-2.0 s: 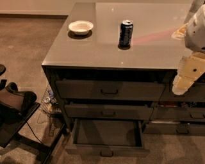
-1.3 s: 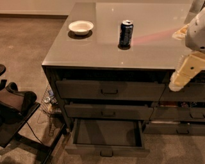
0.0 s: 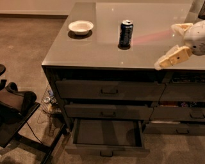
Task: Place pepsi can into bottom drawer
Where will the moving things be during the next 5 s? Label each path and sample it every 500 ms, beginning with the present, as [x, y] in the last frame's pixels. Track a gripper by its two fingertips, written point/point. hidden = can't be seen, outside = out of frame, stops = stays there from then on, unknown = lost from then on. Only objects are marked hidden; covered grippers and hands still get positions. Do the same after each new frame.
blue pepsi can: [126, 34] [126, 34] [126, 34] [126, 34] [126, 34] [126, 34] [125, 34] [125, 33] [122, 33] [124, 25] [134, 19]
robot gripper: [156, 67]/[172, 27] [152, 64]/[171, 26] [145, 51]/[166, 19] [137, 34]/[161, 9] [124, 24]/[150, 4] [116, 24]/[137, 9] [113, 27]/[131, 17] [116, 31]/[126, 24] [115, 32]/[124, 25] [115, 25]/[125, 17] [123, 20]/[136, 9]

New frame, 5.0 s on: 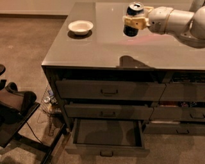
blue pepsi can: [134, 19] [143, 40] [154, 75] [150, 79] [147, 83] [139, 99] [131, 116] [130, 116] [120, 122] [110, 129] [103, 130]
robot gripper: [123, 20]/[136, 9] [133, 40]/[147, 28] [144, 75]/[157, 65] [140, 80]/[153, 69] [137, 84]/[150, 74] [130, 101]/[140, 90] [124, 118]/[131, 107] [122, 118]/[130, 107] [113, 125]/[120, 115] [103, 133]/[108, 123] [98, 135]/[102, 125]

